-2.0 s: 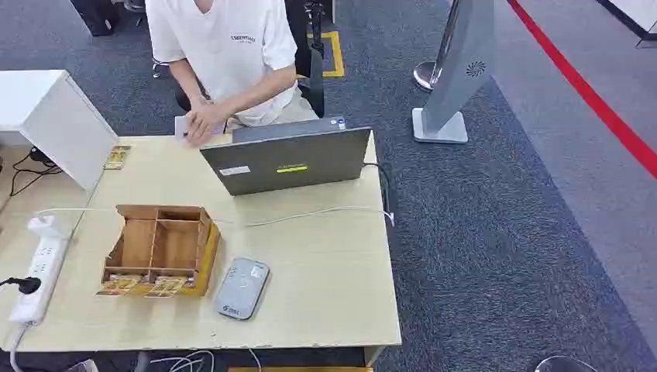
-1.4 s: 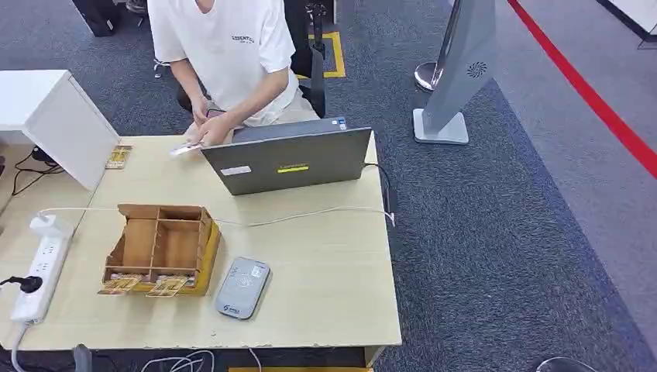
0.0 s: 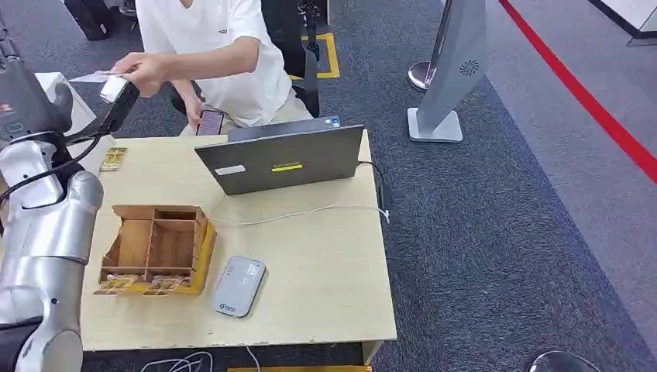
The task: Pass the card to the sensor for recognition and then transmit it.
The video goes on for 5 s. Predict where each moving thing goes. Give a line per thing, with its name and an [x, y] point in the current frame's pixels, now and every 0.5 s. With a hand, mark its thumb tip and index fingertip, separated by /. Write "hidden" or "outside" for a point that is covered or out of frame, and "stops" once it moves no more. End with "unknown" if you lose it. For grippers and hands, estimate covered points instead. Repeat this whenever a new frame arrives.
white card: [90, 77] [79, 93] [76, 95] [122, 101] [204, 179] [234, 252] [236, 277] [236, 282] [237, 286] [230, 277] [188, 152]
robot hand: [62, 84]/[4, 21] [65, 97]/[37, 55] [72, 100]/[60, 75] [120, 107]/[110, 91] [200, 186]/[195, 172] [233, 258]/[232, 246] [235, 282]/[235, 271] [236, 288]/[236, 276] [236, 292]/[236, 280] [232, 282]/[231, 270] [192, 156]/[186, 140]
human hand on the right: [111, 71]/[117, 78] [90, 87]/[89, 95] [108, 82]/[103, 97] [220, 102]/[222, 114] [294, 121]/[300, 126] [302, 120]/[308, 125] [303, 121]/[310, 126] [305, 122]/[312, 127] [308, 122]/[313, 127] [309, 122]/[314, 127] [283, 118]/[288, 125]

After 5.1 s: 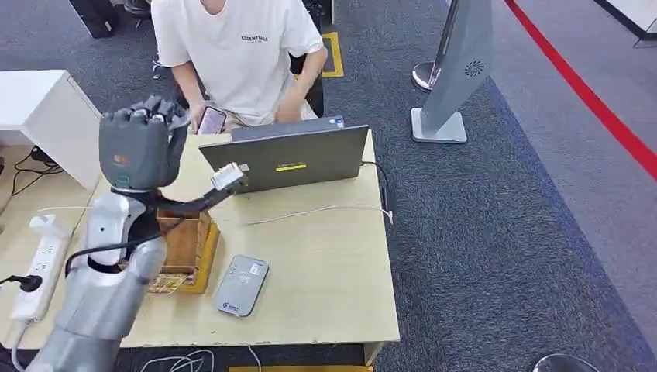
white card: [179, 121] [125, 66] [115, 80] [186, 97] [244, 112] [253, 119] stops
robot hand: [182, 125]/[174, 108] [124, 72]/[117, 53] [117, 88]/[108, 66] [154, 149]/[129, 111] [186, 216]/[154, 164] [198, 305]/[197, 247] [190, 309]/[188, 250] [182, 313]/[178, 253] [175, 315]/[170, 256] [171, 314]/[166, 254] [168, 314]/[162, 253]
human hand on the right: [276, 117]/[281, 124] [105, 38]/[123, 67] [114, 76]/[115, 85] [187, 92]/[185, 101] [247, 106]/[245, 114] [258, 112]/[262, 121] [256, 111]/[259, 121] [254, 109]/[256, 121] stops

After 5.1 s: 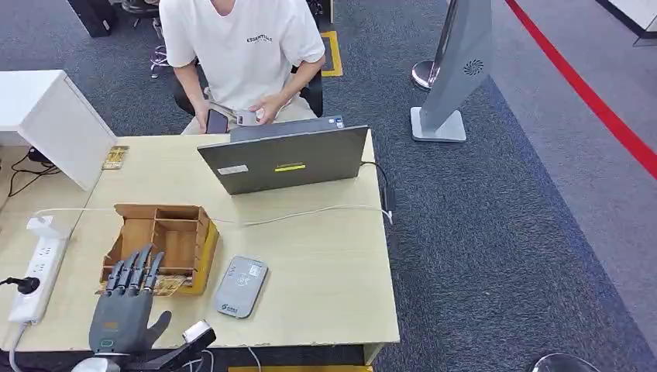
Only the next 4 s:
white card: [247, 118] [233, 113] [219, 109] [200, 119] [179, 163] [184, 164] stops
wooden organizer box: [159, 249] [159, 249] [159, 249] [159, 250] [156, 257] [149, 260] stops
gold patterned card: [164, 285] [164, 285] [164, 285] [163, 286] [162, 291] [166, 287] [161, 252] [140, 182] [119, 112]
gold patterned card: [117, 284] [117, 284] [117, 284] [116, 285] [111, 296] [108, 304] hidden hidden [112, 299]
robot hand: [167, 313]/[161, 253] [168, 312]/[162, 259] [170, 310]/[163, 265] [170, 306]/[165, 273] [167, 297]/[165, 282] [164, 291]/[160, 277] [154, 257]/[149, 244] [136, 190]/[130, 175] [118, 122]/[112, 106]
human hand on the right: [250, 109]/[257, 121] [234, 103]/[239, 119] [218, 97]/[221, 116] [200, 107]/[201, 126] [185, 153]/[185, 164] [187, 153]/[188, 164] [176, 141]/[178, 152] [149, 116]/[151, 126] [122, 90]/[124, 101]

